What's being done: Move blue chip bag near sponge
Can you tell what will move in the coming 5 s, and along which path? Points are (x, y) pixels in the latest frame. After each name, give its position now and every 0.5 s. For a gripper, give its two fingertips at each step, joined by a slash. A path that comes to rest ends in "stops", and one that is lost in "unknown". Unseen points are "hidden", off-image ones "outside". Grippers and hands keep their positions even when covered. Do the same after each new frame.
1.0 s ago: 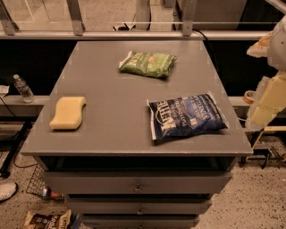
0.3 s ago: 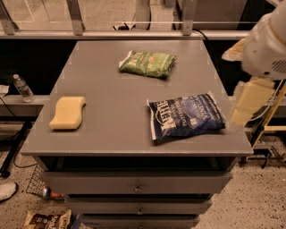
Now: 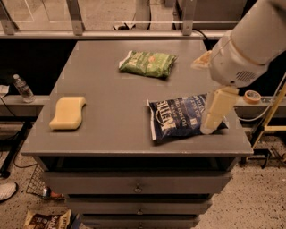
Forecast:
blue chip bag: (186, 116) (186, 117) (187, 117) (186, 115) (185, 111) (180, 105) (170, 95) (150, 84) (115, 73) (91, 81) (84, 87)
robot gripper: (206, 131)/(192, 66) (188, 136)/(172, 77) (177, 138)/(161, 86) (170, 135)/(159, 98) (167, 122)/(160, 101) (162, 106)/(157, 96) (151, 95)/(146, 85) (132, 85)/(126, 75) (97, 77)/(89, 66) (77, 87)/(67, 76) (70, 93)/(60, 83)

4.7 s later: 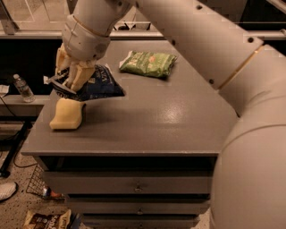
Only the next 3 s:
blue chip bag: (86, 84) (83, 88) (82, 92) (81, 92) (80, 94) (79, 97) (77, 100)
robot gripper: (72, 90)/(62, 80) (70, 95)/(59, 84) (69, 98)/(59, 88) (68, 99)/(59, 88) (72, 102)/(54, 84) (78, 108)/(46, 77) (84, 113)/(39, 71)

